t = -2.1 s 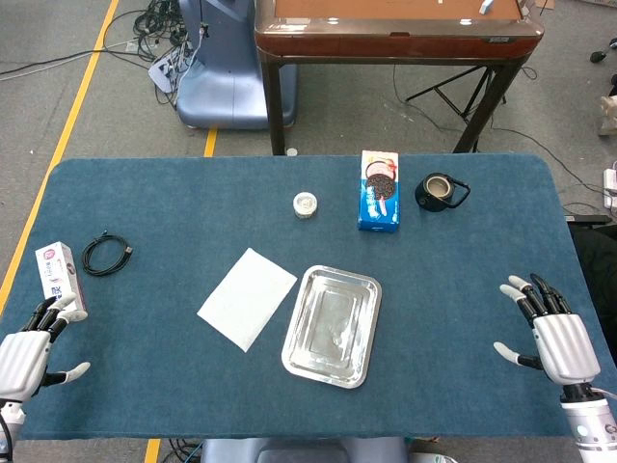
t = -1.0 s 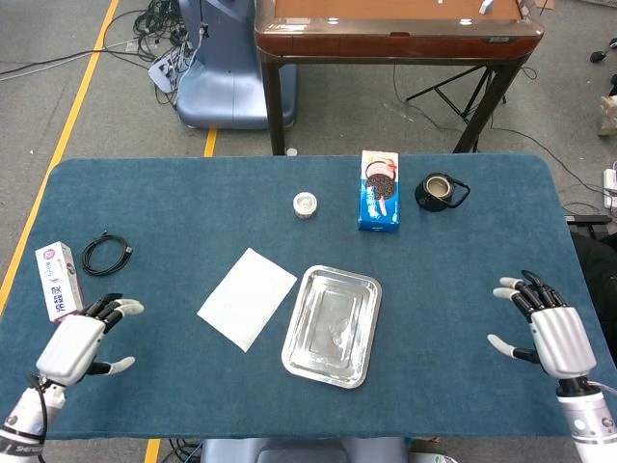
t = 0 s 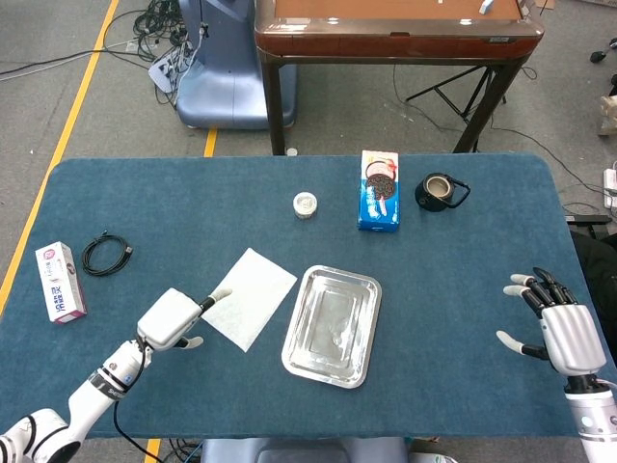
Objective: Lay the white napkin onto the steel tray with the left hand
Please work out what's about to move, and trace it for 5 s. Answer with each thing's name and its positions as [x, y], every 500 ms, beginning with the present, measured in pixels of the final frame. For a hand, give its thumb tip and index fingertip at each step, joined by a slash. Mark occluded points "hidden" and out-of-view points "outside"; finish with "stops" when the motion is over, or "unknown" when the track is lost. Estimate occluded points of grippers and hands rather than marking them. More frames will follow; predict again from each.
left robot hand: [202, 340]/[230, 291] [207, 341]/[227, 308] [210, 342]/[224, 315] [212, 341]/[225, 316] [214, 339]/[223, 318] [214, 339]/[222, 319] [215, 340]/[224, 320] [217, 340]/[227, 320] [218, 339]/[233, 310] [219, 339]/[234, 310] [223, 338]/[238, 309]

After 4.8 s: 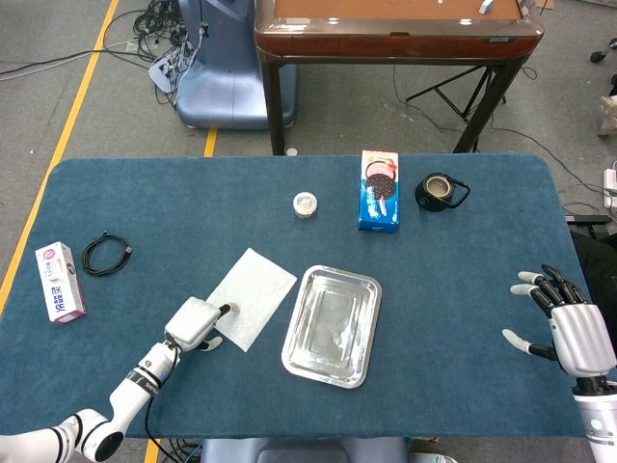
white napkin: [247, 298] [247, 298] [249, 296] [250, 296] [251, 292] [251, 290] [251, 291] [250, 293] [254, 294] [264, 301] [276, 318]
left robot hand: [221, 339]/[236, 310] [226, 337]/[240, 309] [230, 336]/[243, 309] [232, 335]/[245, 313] [235, 329]/[244, 314] [235, 325]/[243, 314] [234, 324]/[240, 318] [233, 323]/[237, 320] [237, 322]/[241, 317] [249, 324]/[253, 320] [265, 341]/[269, 338]

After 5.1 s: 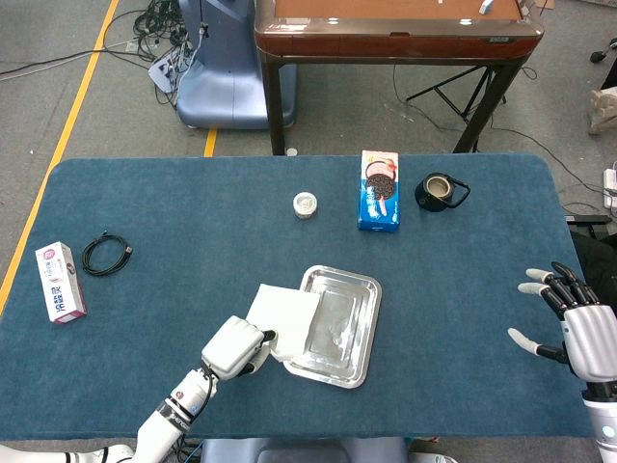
white napkin: [279, 322] [289, 326] [302, 339] [318, 347] [321, 337] [328, 333] [332, 321] stops
left robot hand: [268, 345]/[273, 342] [287, 351]/[293, 347] [300, 366]/[306, 362] [305, 370]/[311, 366] [303, 363]/[308, 358] [309, 367]/[317, 358] [309, 373]/[324, 355] [300, 367]/[315, 352] [293, 363]/[309, 345] [297, 363]/[314, 345] [299, 366]/[315, 347]

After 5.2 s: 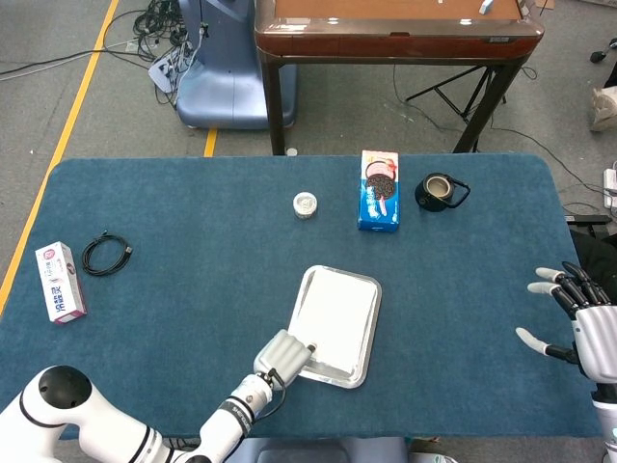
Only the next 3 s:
left robot hand: [300, 367]/[315, 347] [300, 372]/[316, 355] [300, 372]/[317, 354] [268, 347]/[289, 322] [202, 324]/[220, 297] [138, 335]/[151, 313] [115, 351]/[122, 338]
right robot hand: [518, 330]/[529, 287] [518, 330]/[529, 287] [519, 330]/[530, 287] [517, 330]/[528, 289] [509, 335]/[517, 294] [498, 343]/[503, 302] [493, 345]/[497, 305]

